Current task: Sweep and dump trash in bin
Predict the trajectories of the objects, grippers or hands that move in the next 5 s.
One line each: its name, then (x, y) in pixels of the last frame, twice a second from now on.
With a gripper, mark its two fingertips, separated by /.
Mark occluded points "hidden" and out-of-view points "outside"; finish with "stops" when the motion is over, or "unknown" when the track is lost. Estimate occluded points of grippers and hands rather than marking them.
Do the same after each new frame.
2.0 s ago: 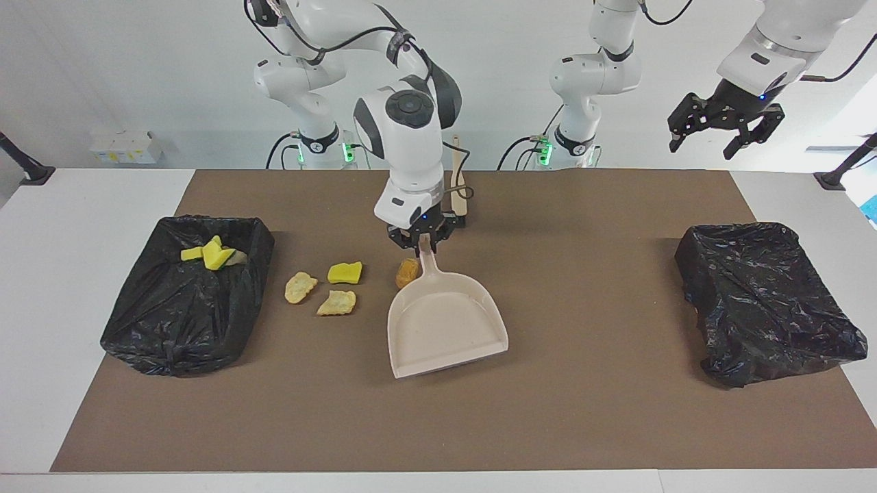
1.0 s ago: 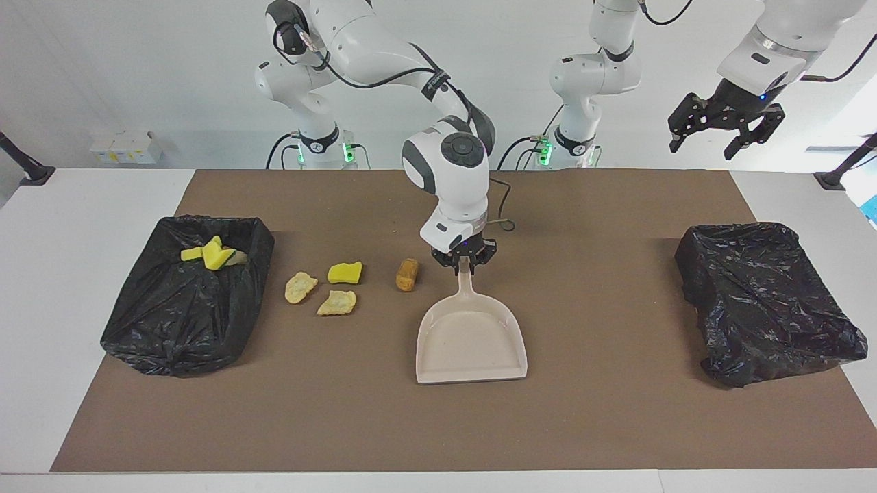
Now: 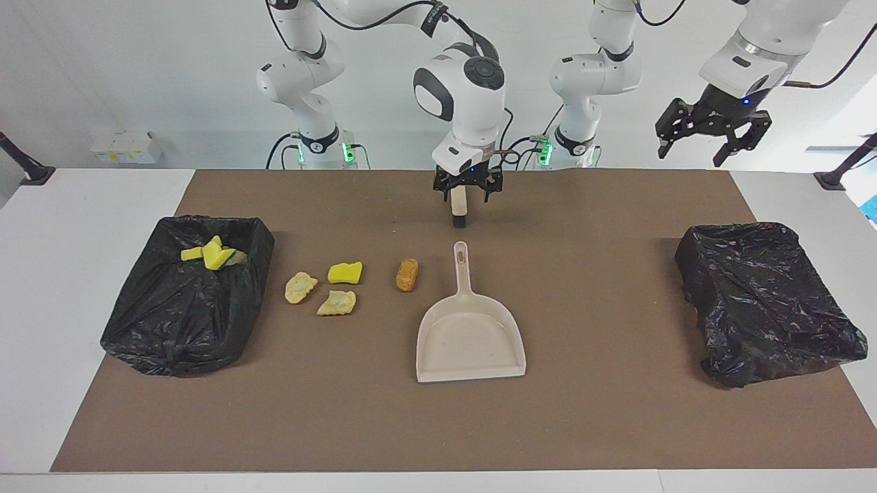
beige hand brush: (458, 190) (458, 190) (458, 190) (458, 190) (458, 190) (458, 190) (454, 191) (409, 195) (382, 208) (359, 224) (339, 239)
robot's left gripper: (665, 154)/(716, 161) (616, 191)/(665, 199) (553, 231)/(598, 237) (478, 264)/(519, 268) (450, 272)/(489, 275) (448, 281)/(485, 282) (451, 284)/(484, 285) (456, 284)/(475, 285) (461, 281)/(474, 281) stops
robot's right gripper: (447, 202)/(484, 203) (447, 173)/(481, 173) (443, 164)/(475, 164) (441, 160)/(471, 161) (448, 164)/(465, 164) (452, 165)/(461, 165) (448, 163)/(456, 164) (409, 164)/(418, 164) (370, 183)/(380, 185) (355, 195)/(365, 196) (347, 202)/(357, 202)

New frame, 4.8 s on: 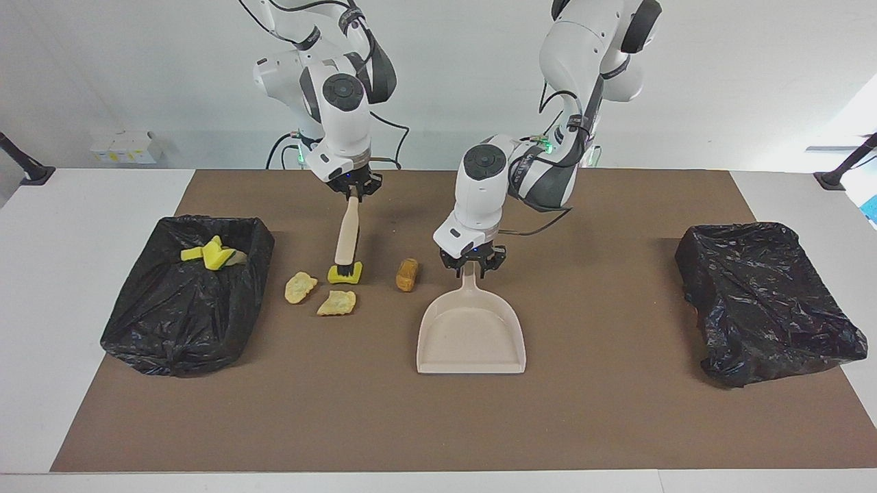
beige dustpan: (471, 325) (475, 326) (486, 318) (486, 298) (493, 280) (488, 270) (484, 266) (482, 264) stops
beige hand brush: (348, 234) (329, 244) (298, 259) (283, 268) (284, 273) (307, 277) (327, 277) (333, 273) (337, 270) (335, 268) (381, 263)
yellow sponge piece: (345, 273) (345, 273) (345, 273) (345, 273) (345, 273) (346, 273) (355, 269) (370, 262) (384, 256) (385, 255) (393, 247)
pale yellow peel piece: (300, 286) (300, 286) (300, 286) (300, 286) (300, 286) (309, 289) (328, 288) (349, 283) (367, 279) (372, 278) (398, 271)
pale yellow peel piece: (337, 303) (337, 303) (337, 303) (337, 303) (337, 303) (342, 300) (355, 297) (373, 293) (389, 290) (392, 291) (409, 292)
robot's left gripper: (458, 276)/(479, 277) (467, 276)/(479, 276) (492, 258)/(504, 262) (518, 251)/(528, 258) (532, 238)/(540, 246) (528, 238)/(533, 247) (525, 237)/(530, 246) stops
robot's right gripper: (350, 199)/(360, 200) (331, 209)/(341, 210) (289, 229)/(300, 230) (278, 233)/(289, 234) (279, 236)/(290, 237) (294, 244)/(304, 244) (338, 241)/(348, 240) (358, 233)/(368, 232) (324, 232)/(335, 232) (335, 233)/(345, 233) (376, 229)/(386, 228)

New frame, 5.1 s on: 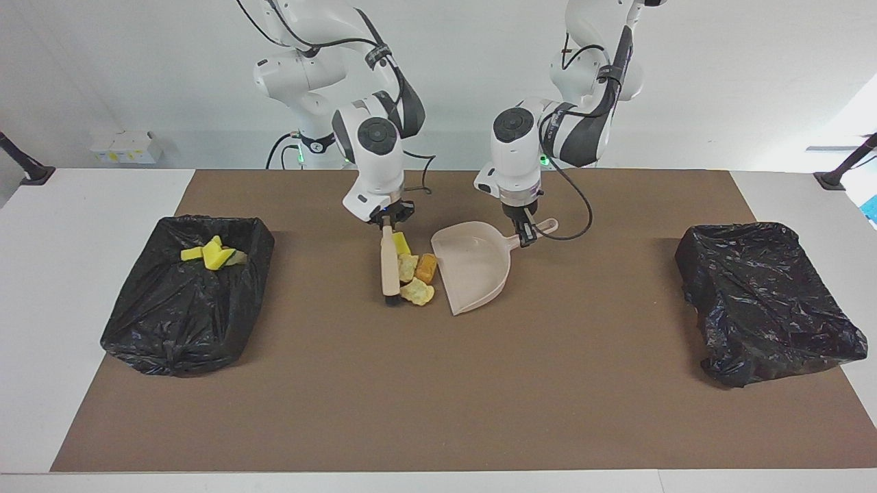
beige dustpan: (477, 263) (477, 263) (477, 263) (477, 261) (477, 253) (478, 247) (479, 247) (482, 248) (497, 256) (515, 262) (610, 260)
beige hand brush: (389, 262) (438, 246) (406, 238) (378, 230) (383, 224) (421, 232) (448, 231) (440, 225) (411, 218) (421, 209) (449, 209)
yellow sponge piece: (399, 245) (416, 239) (417, 238) (417, 238) (417, 238) (446, 238) (473, 236) (474, 232) (487, 239) (507, 245) (596, 241)
orange-brown nugget: (426, 268) (473, 275) (476, 275) (475, 274) (472, 268) (474, 262) (484, 264) (489, 265) (505, 275) (527, 282) (631, 277)
pale yellow peel piece: (406, 268) (456, 262) (455, 261) (452, 259) (452, 253) (468, 246) (483, 247) (486, 243) (502, 250) (523, 256) (618, 251)
pale yellow peel piece: (417, 292) (454, 293) (449, 294) (442, 293) (440, 287) (442, 280) (457, 278) (463, 278) (480, 287) (501, 294) (604, 291)
robot's left gripper: (519, 237)/(523, 246) (519, 237)/(523, 246) (519, 237)/(523, 247) (518, 237)/(522, 246) (519, 232)/(521, 241) (520, 228)/(522, 238) (521, 229)/(523, 238) (525, 232)/(528, 242) (542, 240)/(545, 250) (591, 245)/(595, 255) (673, 238)/(679, 249)
robot's right gripper: (385, 227)/(395, 226) (434, 213)/(443, 212) (399, 204)/(409, 203) (378, 192)/(387, 193) (400, 192)/(409, 194) (428, 202)/(437, 203) (452, 196)/(461, 195) (422, 187)/(432, 186) (398, 182)/(408, 180) (426, 171)/(435, 171) (457, 178)/(465, 178)

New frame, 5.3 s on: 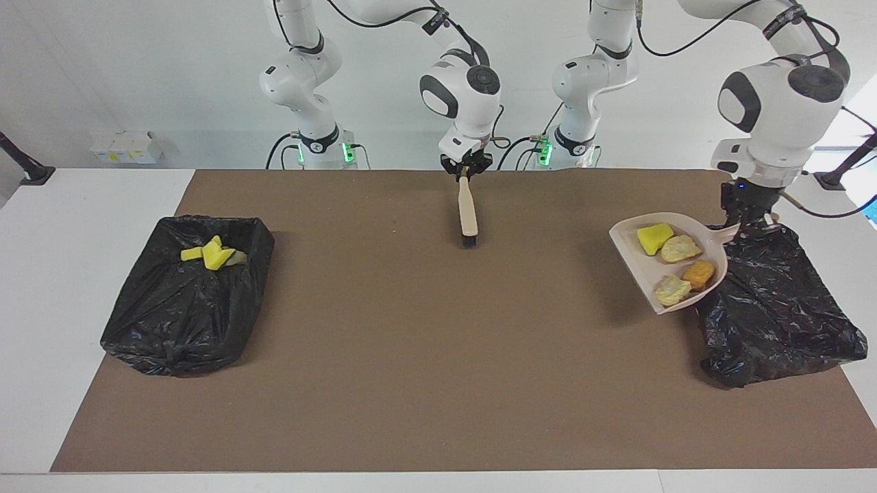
beige dustpan: (673, 257) (763, 244) (802, 245) (812, 248) (831, 250) (847, 238) (855, 240) (813, 258) (744, 280) (674, 302) (604, 325)
yellow sponge piece: (654, 238) (738, 225) (780, 226) (784, 230) (783, 236) (789, 233) (776, 248) hidden (776, 248) stops
orange-brown nugget: (699, 274) (794, 258) (829, 263) (828, 268) (791, 279) (781, 275) stops
pale yellow peel piece: (680, 248) (768, 235) (807, 238) (800, 245) (737, 288) (737, 288) (737, 288) (737, 288) hidden hidden (737, 288)
pale yellow peel piece: (671, 289) (770, 274) (796, 278) (795, 284) (763, 296) (763, 296) (763, 296) (763, 296) hidden hidden (763, 296)
robot's left gripper: (736, 228)/(745, 237) (828, 213)/(840, 222) (876, 219)/outside outside outside outside outside outside (797, 229)/(811, 239) (720, 249)/(733, 258) (623, 272)/(637, 277)
robot's right gripper: (459, 180)/(468, 180) (460, 189)/(471, 189) (449, 185)/(483, 185) (396, 184)/(437, 179) (294, 200)/(340, 192) (209, 201)/(258, 201) (187, 181)/(237, 183) stops

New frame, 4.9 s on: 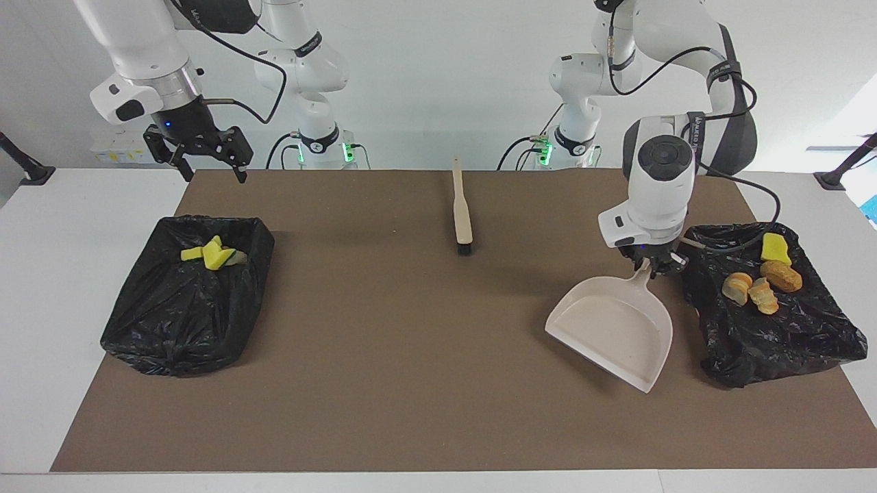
beige dustpan: (615, 323) (546, 333) (520, 340) (496, 346) (484, 350) (475, 348) stops
robot's left gripper: (637, 270)/(651, 276) (549, 279)/(563, 282) (501, 287)/(514, 286) (472, 295)/(485, 294) (465, 299)/(477, 298) (463, 297)/(476, 297) (457, 292)/(480, 293) (506, 268)/(546, 265) (593, 229)/(637, 228) (618, 207)/(666, 207) (677, 180)/(729, 183)

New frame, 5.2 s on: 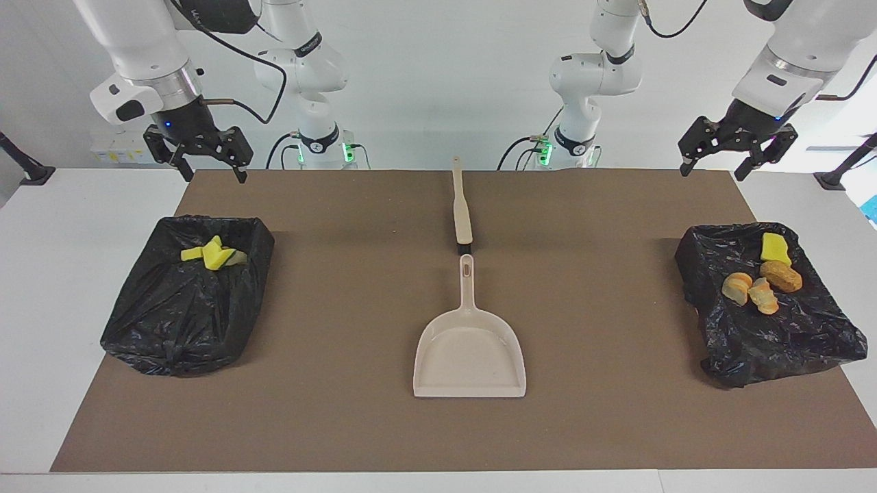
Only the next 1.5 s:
robot's left gripper: (687, 173)/(738, 177) (688, 163)/(739, 168) (679, 157)/(728, 161) (681, 158)/(730, 161)

